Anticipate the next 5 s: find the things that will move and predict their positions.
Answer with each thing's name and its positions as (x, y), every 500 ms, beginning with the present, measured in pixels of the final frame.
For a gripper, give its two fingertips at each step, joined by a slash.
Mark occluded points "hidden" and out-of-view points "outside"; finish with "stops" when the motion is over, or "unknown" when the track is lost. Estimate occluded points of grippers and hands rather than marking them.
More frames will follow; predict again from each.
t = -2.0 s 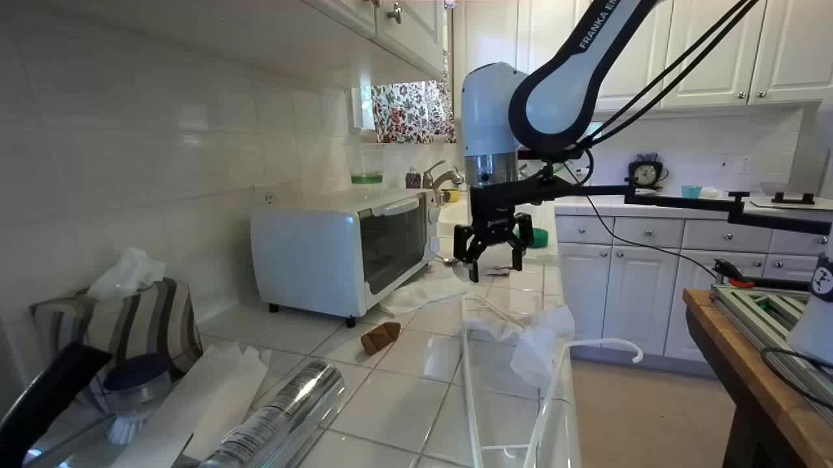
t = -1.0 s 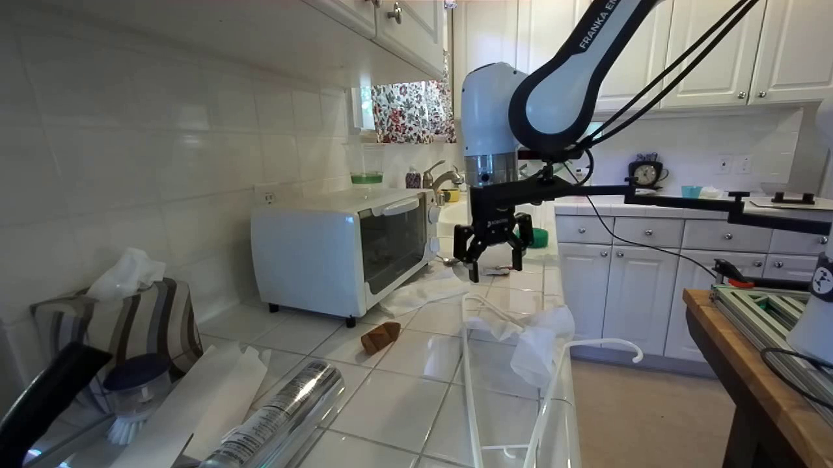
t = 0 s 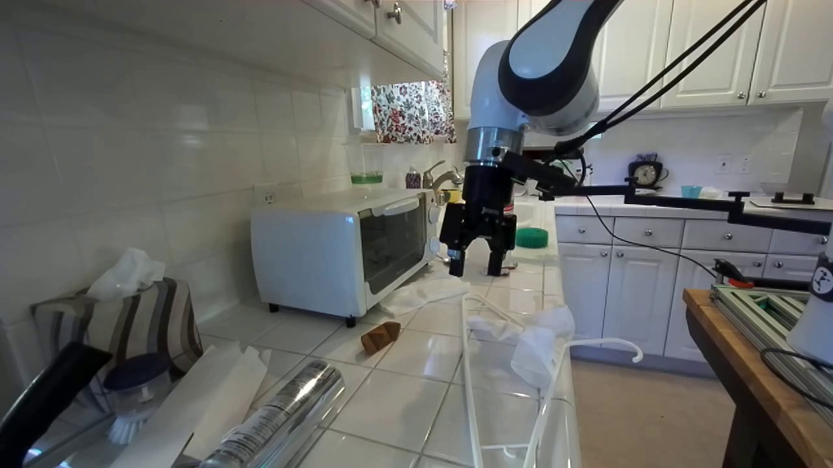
gripper: (492, 276)/(458, 277) (509, 271)/(483, 276) (496, 273)/(478, 282) (495, 273)/(479, 282) (496, 283)/(499, 292) (549, 278)/(572, 288) (590, 293)/(623, 309) (604, 302)/(633, 324) (576, 296)/(592, 318) (585, 308)/(601, 331) (591, 319)/(608, 344)

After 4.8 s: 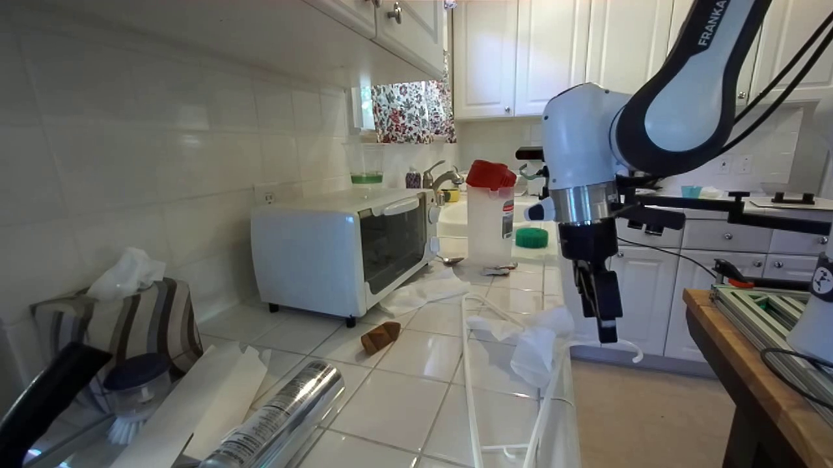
white plastic clothes hanger: (519, 372) (519, 372) (519, 372) (521, 372) (506, 353) (494, 300) (518, 225) (546, 181) (573, 149) (598, 121) (612, 134)
gripper: (590, 316)/(608, 340) (584, 321)/(600, 347) (587, 330)/(603, 353) (593, 343)/(599, 351) (588, 341)/(589, 343) (579, 299)/(581, 301) (611, 238)/(614, 237) (641, 210)/(644, 207) (670, 197)/(673, 194) (687, 139)/(689, 134) (686, 120)/(687, 116)

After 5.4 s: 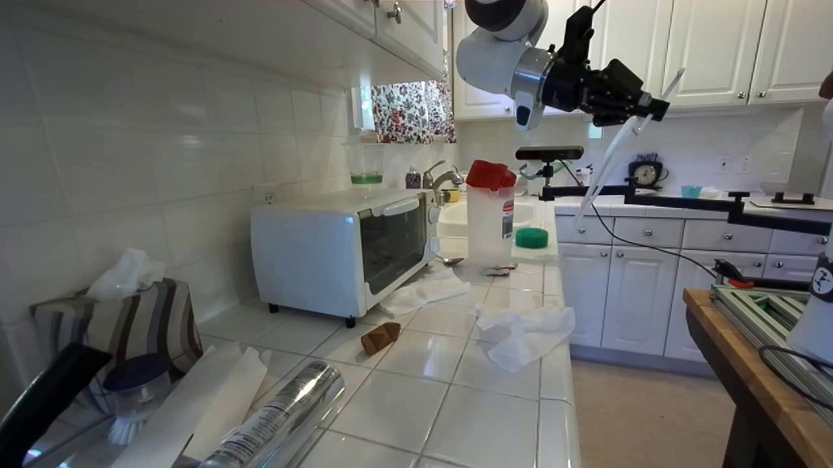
white plastic clothes hanger: (622, 146) (616, 145) (606, 148) (585, 175) (563, 210) (551, 250) (539, 291) (530, 309) (522, 321) (519, 338) (519, 338)
gripper: (664, 116)/(666, 112) (656, 115)/(658, 112) (650, 108)/(652, 105) (635, 136)/(638, 133) (627, 179)/(630, 177) (623, 223)/(625, 222) (613, 260)/(616, 260) (610, 290)/(612, 290) (595, 299)/(597, 299) (586, 297)/(593, 300) (537, 258)/(543, 261)

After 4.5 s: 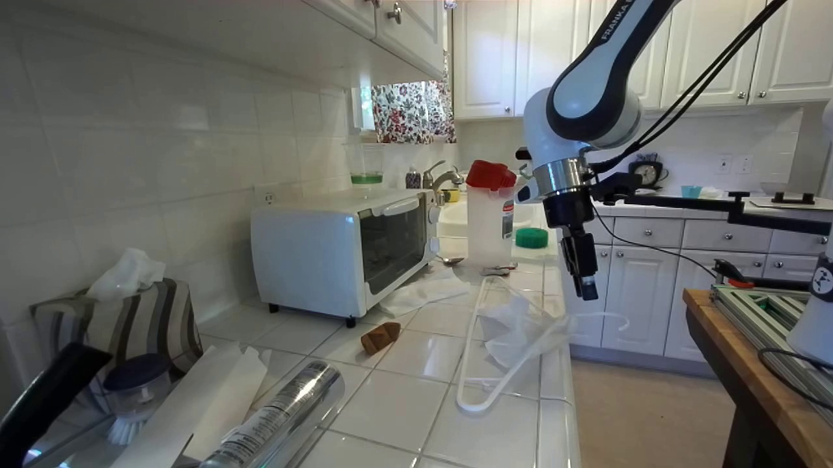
gripper: (585, 296)/(592, 299) (534, 255)/(539, 259) (526, 254)/(521, 252) (516, 249)/(505, 252) (524, 262)/(503, 274) (522, 260)/(497, 272) (506, 267)/(478, 275) (511, 272)/(481, 277) (512, 277)/(481, 281) (518, 285)/(486, 290) (518, 288)/(486, 292)

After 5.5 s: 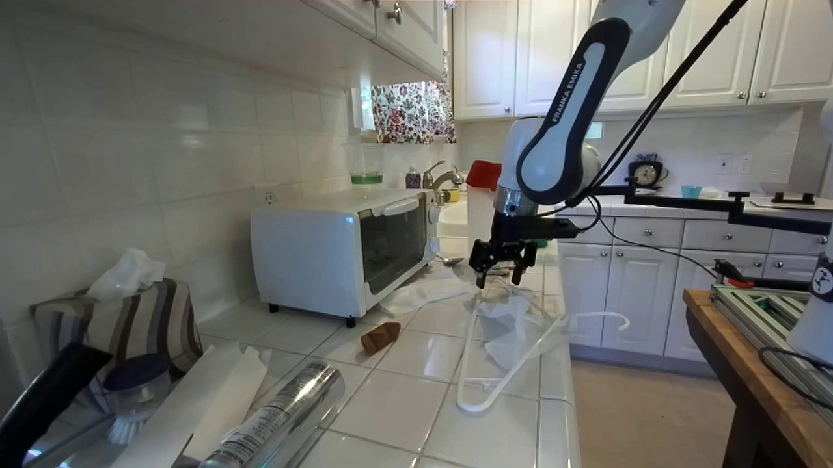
white plastic clothes hanger: (519, 338) (519, 338) (556, 337) (577, 307) (584, 300) (589, 300) (590, 298) (591, 294) (587, 288) (578, 277) (569, 266)
crumpled white tissue: (523, 331) (523, 331) (549, 330) (594, 435) hidden hidden hidden hidden hidden hidden hidden
gripper: (513, 283)/(481, 287) (510, 283)/(478, 287) (505, 285)/(481, 287) (486, 286)/(482, 286) (486, 286)/(482, 286) (484, 272)/(480, 272) (501, 250)/(497, 250) (505, 250)/(501, 250) (498, 221)/(494, 220) (512, 206)/(508, 205) (520, 193)/(516, 192)

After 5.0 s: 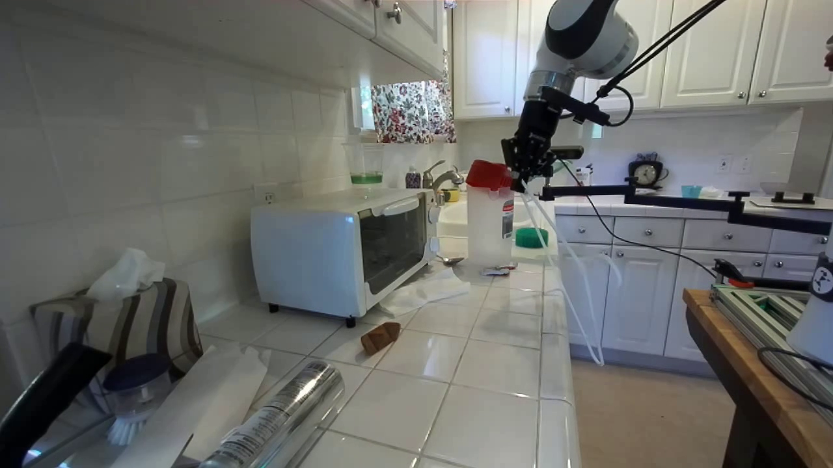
white plastic clothes hanger: (569, 266) (568, 264) (563, 261) (557, 258) (546, 250) (531, 239) (505, 233) (478, 228) (452, 224) (446, 218) (435, 200)
gripper: (520, 193)/(516, 192) (518, 188)/(514, 186) (517, 187)/(513, 186) (510, 186)/(506, 185) (501, 174)/(497, 173) (491, 161)/(487, 159) (484, 145)/(480, 143) (472, 137)/(468, 134) (476, 141)/(472, 138) (482, 125)/(478, 122) (483, 106)/(480, 102)

